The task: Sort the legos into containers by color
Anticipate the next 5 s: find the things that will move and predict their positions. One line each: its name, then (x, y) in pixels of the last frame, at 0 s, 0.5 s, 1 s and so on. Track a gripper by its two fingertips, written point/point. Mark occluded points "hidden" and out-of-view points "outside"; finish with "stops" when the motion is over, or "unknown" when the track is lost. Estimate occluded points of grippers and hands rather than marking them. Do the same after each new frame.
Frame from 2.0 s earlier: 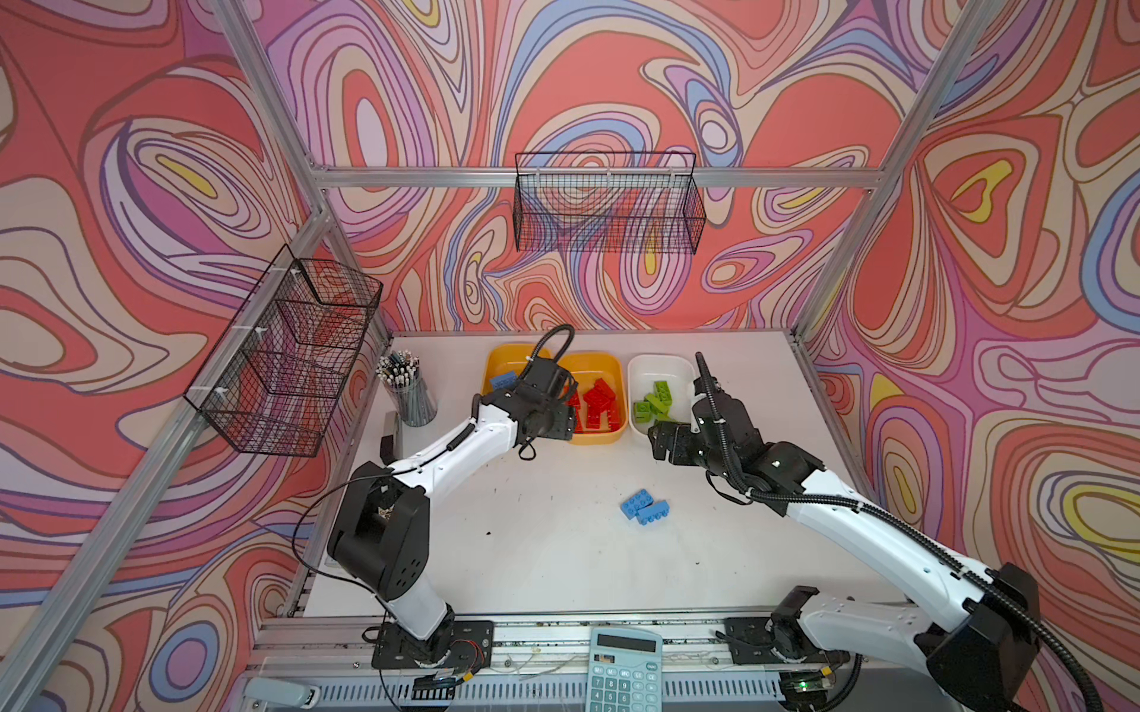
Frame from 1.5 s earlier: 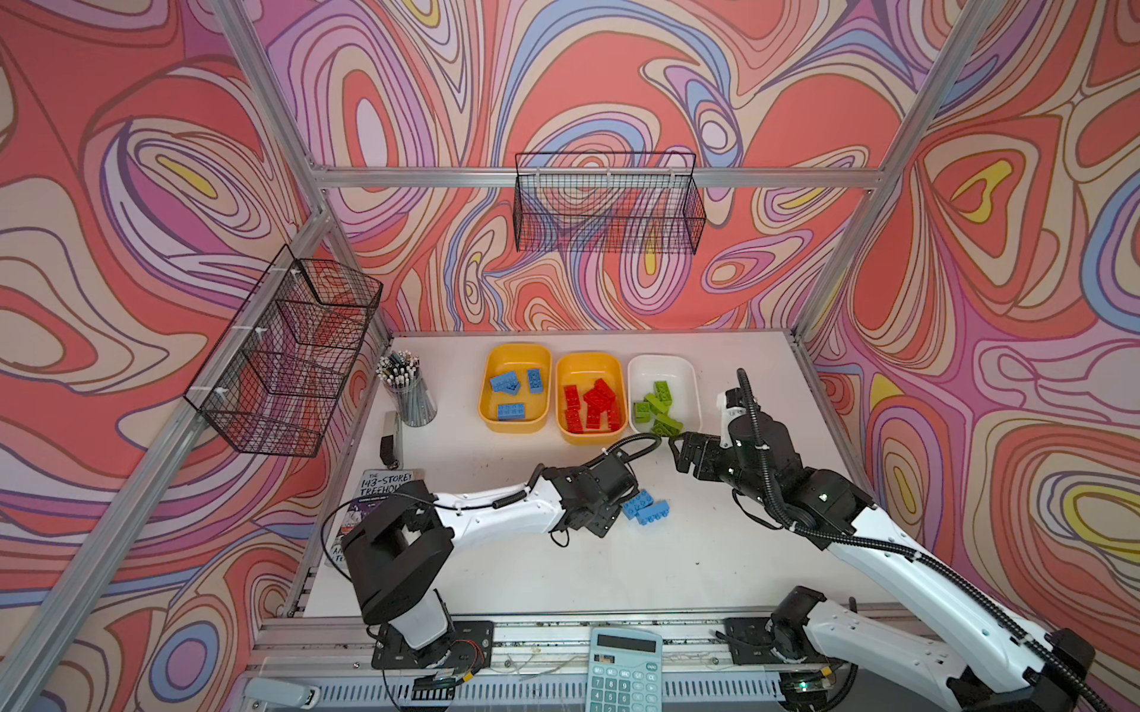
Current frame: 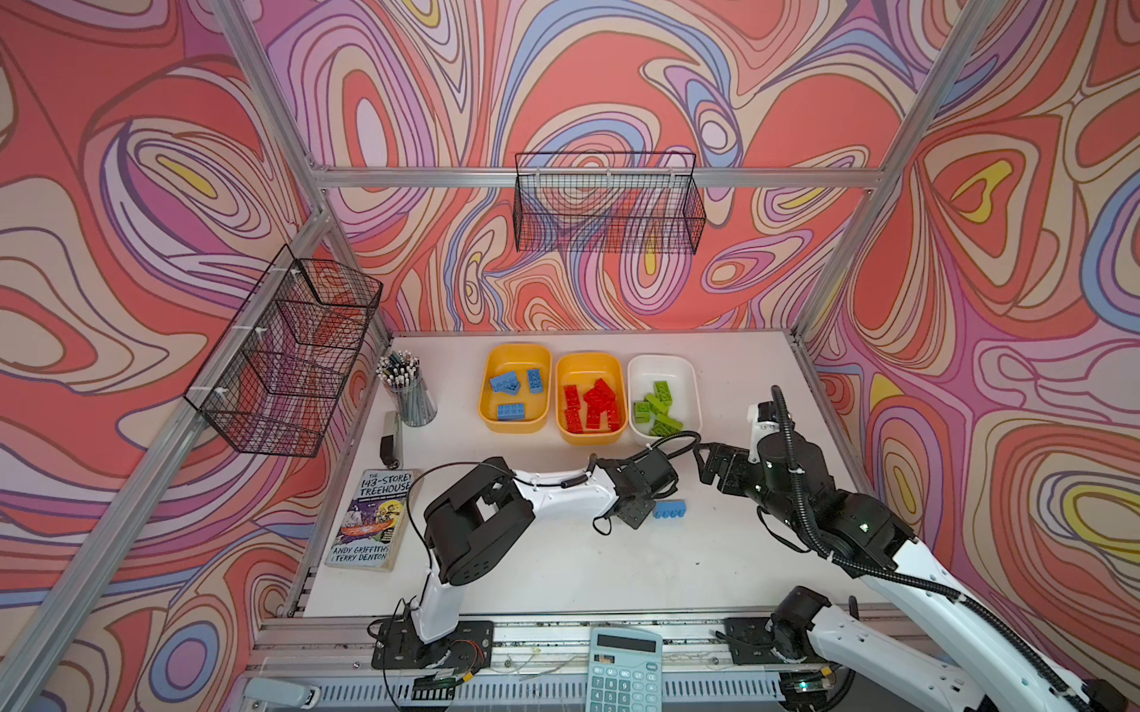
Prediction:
blue lego brick: hidden (559, 452) (521, 449) hidden hidden (492, 456) (493, 457) (493, 431) (504, 406) (533, 404) (533, 402)
left gripper: (641, 520)/(655, 502) (581, 473)/(597, 464) (535, 431)/(551, 425) (500, 451)/(517, 448) (491, 463)/(508, 460) (486, 457)/(502, 454) (486, 459)/(502, 456) (488, 434)/(504, 427) (501, 406)/(517, 399) (527, 399)/(538, 379) (556, 470)/(565, 447)
right gripper: (696, 450)/(704, 479) (691, 448)/(700, 478) (680, 440)/(686, 468) (665, 433)/(671, 461) (664, 433)/(669, 461) (666, 433)/(670, 461) (666, 434)/(672, 461) (668, 438)/(675, 466) (673, 445)/(679, 473) (666, 456)/(670, 481) (666, 470)/(666, 495)

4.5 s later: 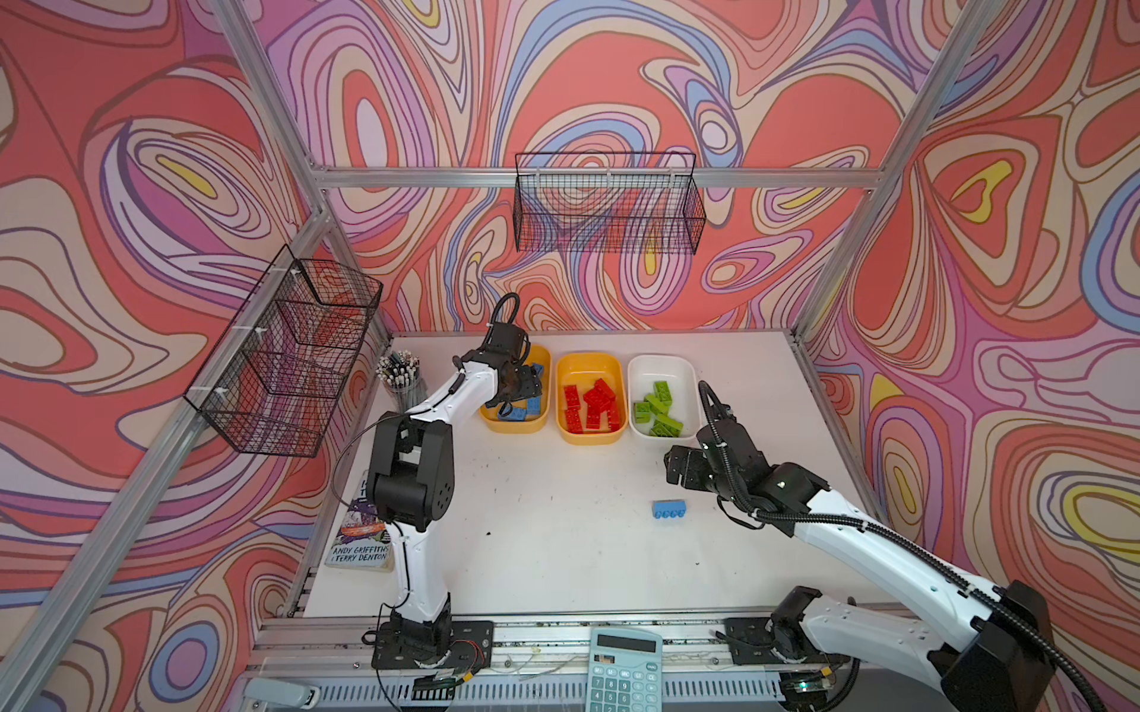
blue lego brick: (668, 509) (668, 509) (668, 509) (668, 509) hidden hidden hidden (524, 413) stops
left gripper: (527, 399)/(538, 379) (556, 470)/(565, 447) (543, 504)/(561, 475) (543, 510)/(561, 480) (540, 517)/(557, 488) (536, 518)/(551, 490) (527, 520)/(539, 490) (518, 512)/(526, 481) (507, 493)/(514, 463) (487, 456)/(503, 439) (467, 429)/(492, 424)
right gripper: (666, 456)/(670, 481) (666, 470)/(666, 495) (657, 481)/(657, 506) (653, 490)/(653, 513) (648, 496)/(648, 516) (637, 486)/(637, 502) (580, 425)/(581, 441) (527, 402)/(532, 419) (520, 398)/(529, 419) (616, 414)/(620, 441) (709, 425)/(704, 457)

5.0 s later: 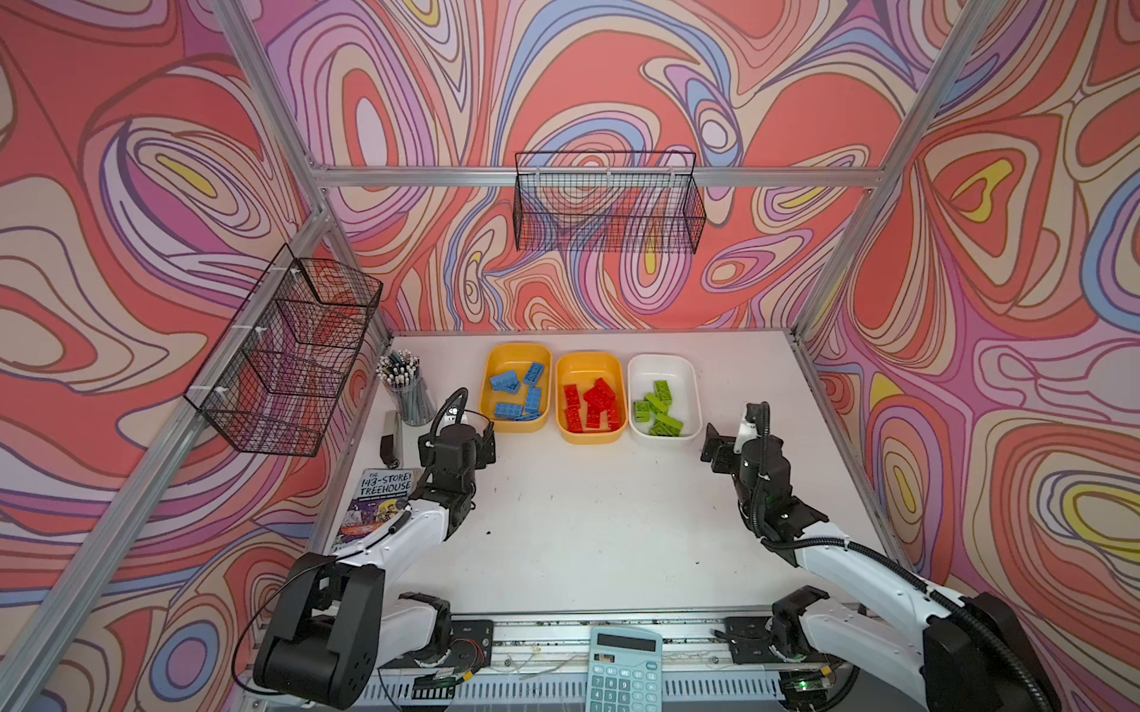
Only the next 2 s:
right gripper: (709, 425)/(704, 457) (727, 417)/(720, 447) (730, 417)/(723, 447) (725, 408)/(718, 438) (725, 408)/(718, 438)

